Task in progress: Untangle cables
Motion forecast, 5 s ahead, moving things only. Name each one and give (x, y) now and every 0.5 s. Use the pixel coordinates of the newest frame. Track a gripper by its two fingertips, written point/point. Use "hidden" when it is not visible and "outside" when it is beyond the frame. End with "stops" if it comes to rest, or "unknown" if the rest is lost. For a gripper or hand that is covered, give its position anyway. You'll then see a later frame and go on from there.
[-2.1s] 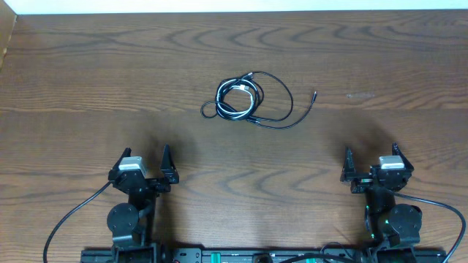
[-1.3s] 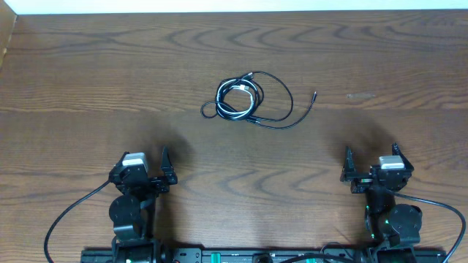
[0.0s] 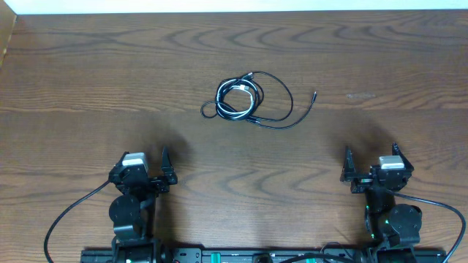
robot's left gripper: (130, 153)/(166, 150) (130, 153)/(166, 150) (130, 153)/(166, 150) (130, 153)/(166, 150) (128, 154)/(164, 150) (128, 154)/(164, 150) (129, 154)/(164, 150) (128, 143)/(166, 142) (128, 109)/(167, 109) (160, 88)/(195, 89) (191, 94)/(220, 93)
robot's right gripper: (347, 147)/(390, 144) (347, 147)/(390, 144) (347, 147)/(390, 144) (347, 147)/(390, 144) (347, 147)/(390, 144) (346, 146)/(389, 142) (337, 150)/(377, 142) (333, 150)/(373, 138) (330, 125)/(372, 109) (307, 82)/(339, 64) (300, 83)/(328, 65)

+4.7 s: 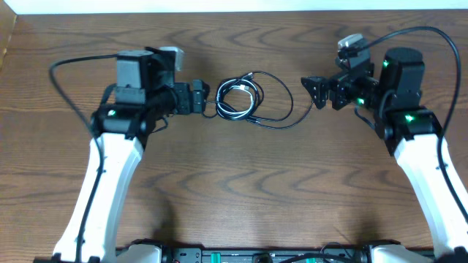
black cable: (252, 102) (252, 102) (252, 102) (260, 104) (267, 107) (272, 112) (271, 119) (270, 126) (271, 116) (269, 113) (263, 124)
white cable: (237, 97) (237, 97) (237, 97) (245, 99) (253, 101) (259, 103) (262, 103) (265, 104) (277, 100) (292, 101) (293, 103)
robot's left gripper: (175, 87)/(209, 89) (206, 100)/(226, 98) (214, 111)/(226, 105) (222, 116)/(230, 111) (231, 117)/(232, 116) (246, 109)/(247, 109) (261, 85)/(262, 85) (260, 67)/(261, 67) (283, 46)/(284, 46) (240, 46)/(241, 46) (181, 89)/(182, 88)
robot's right gripper: (302, 79)/(332, 61) (301, 82)/(327, 65) (304, 82)/(328, 68) (304, 84)/(328, 70) (302, 88)/(326, 76) (298, 86)/(321, 75) (291, 82)/(311, 74) (275, 92)/(294, 82) (272, 90)/(290, 81) (316, 92)/(316, 92) (329, 93)/(329, 93)

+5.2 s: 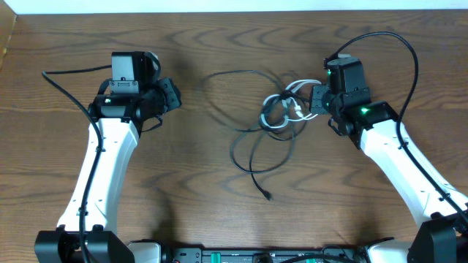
black cable: (260, 128) (287, 134) (287, 135) (284, 142) (285, 144) (288, 148) (287, 147) (280, 145) (271, 139) (256, 110) (253, 105)
white cable: (292, 104) (302, 117) (301, 118) (296, 121) (297, 122) (301, 126) (300, 124) (298, 119) (293, 111) (267, 84) (255, 82)
robot's left gripper: (169, 96)/(179, 93) (221, 97)/(236, 98) (260, 101)/(275, 105) (269, 108)/(284, 111) (270, 116)/(281, 118) (274, 120)/(285, 122) (278, 117)/(291, 122) (273, 119)/(281, 122) (265, 120)/(267, 120) (241, 79)/(242, 80) (239, 82)/(241, 82)
robot's right gripper: (319, 90)/(319, 90) (307, 99)/(307, 99) (307, 102)/(307, 102) (303, 104)/(303, 104) (303, 104)/(303, 104) (303, 104)/(303, 104) (303, 104)/(303, 104) (305, 105)/(305, 105) (318, 107)/(318, 107) (338, 104)/(346, 105) (287, 90)/(302, 83)

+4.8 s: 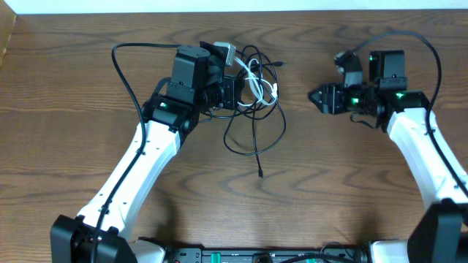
black cable: (252, 105) (253, 106) (251, 110) (257, 106) (268, 97) (260, 113) (253, 123) (257, 120) (265, 124) (267, 123) (266, 119)
white cable: (256, 83) (253, 82) (255, 80) (275, 84) (309, 93) (295, 104) (278, 106) (276, 97) (281, 100) (284, 100) (287, 98)
robot's left gripper: (241, 82)/(242, 82) (239, 83)/(241, 83) (239, 83)/(241, 83) (236, 86)/(238, 86) (199, 62)/(200, 62) (185, 68)/(188, 67) (212, 88)/(226, 85) (230, 80)/(256, 79) (240, 84)/(266, 92) (255, 76)/(279, 91) (274, 80)/(279, 83)
robot's right gripper: (308, 94)/(324, 92) (268, 90)/(282, 80) (248, 90)/(256, 83) (306, 86)/(306, 86) (356, 100)/(356, 100) (321, 102)/(321, 102) (294, 100)/(294, 100) (287, 86)/(287, 86) (287, 88)/(287, 88) stops

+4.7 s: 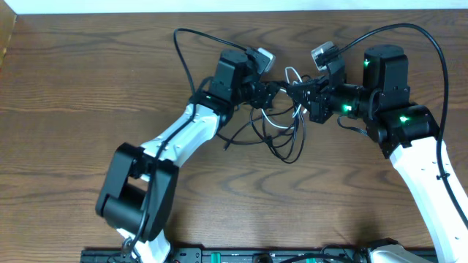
black cable: (268, 123) (264, 116) (260, 109) (262, 115) (248, 121) (246, 124) (246, 126) (246, 126) (247, 127) (252, 135) (257, 143)
white cable: (285, 100) (288, 97) (291, 95) (297, 103) (267, 102) (263, 102) (262, 102) (262, 102) (263, 103) (270, 113) (277, 122)
robot's left gripper: (259, 72)/(280, 86) (274, 80)/(275, 80) (219, 74)/(220, 74) (200, 77)/(201, 77) (194, 89)/(195, 88) (192, 103)/(206, 96) (193, 116)/(211, 104) stops
robot's right gripper: (287, 90)/(287, 90) (288, 90)/(288, 90) (338, 92)/(338, 92) (358, 112)/(362, 114) (319, 102)/(340, 103) (260, 92)/(277, 81) (244, 99)/(251, 93) (246, 102)/(251, 98) (247, 102)/(253, 97) (251, 103)/(254, 101) (264, 115)/(264, 115)

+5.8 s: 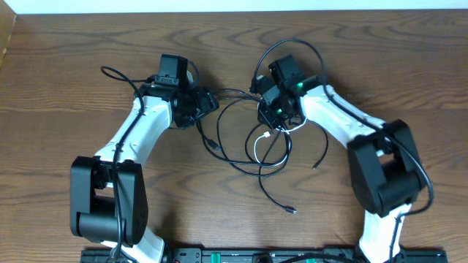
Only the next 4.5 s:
black cable: (258, 145) (258, 145) (258, 145) (258, 145) (258, 145) (258, 145) (258, 145) (257, 147) (241, 145) (221, 131)
white cable: (278, 124) (278, 124) (278, 124) (276, 122) (276, 122) (276, 122) (275, 124) (273, 128) (258, 133) (226, 114)
robot's right gripper: (259, 119)/(265, 115) (257, 117)/(262, 113) (260, 116)/(260, 116) (266, 78)/(266, 78) (265, 94)/(268, 92) (256, 118)/(260, 115) (249, 125)/(254, 121) (246, 128)/(248, 127) (240, 102)/(240, 102) (258, 57)/(258, 57)

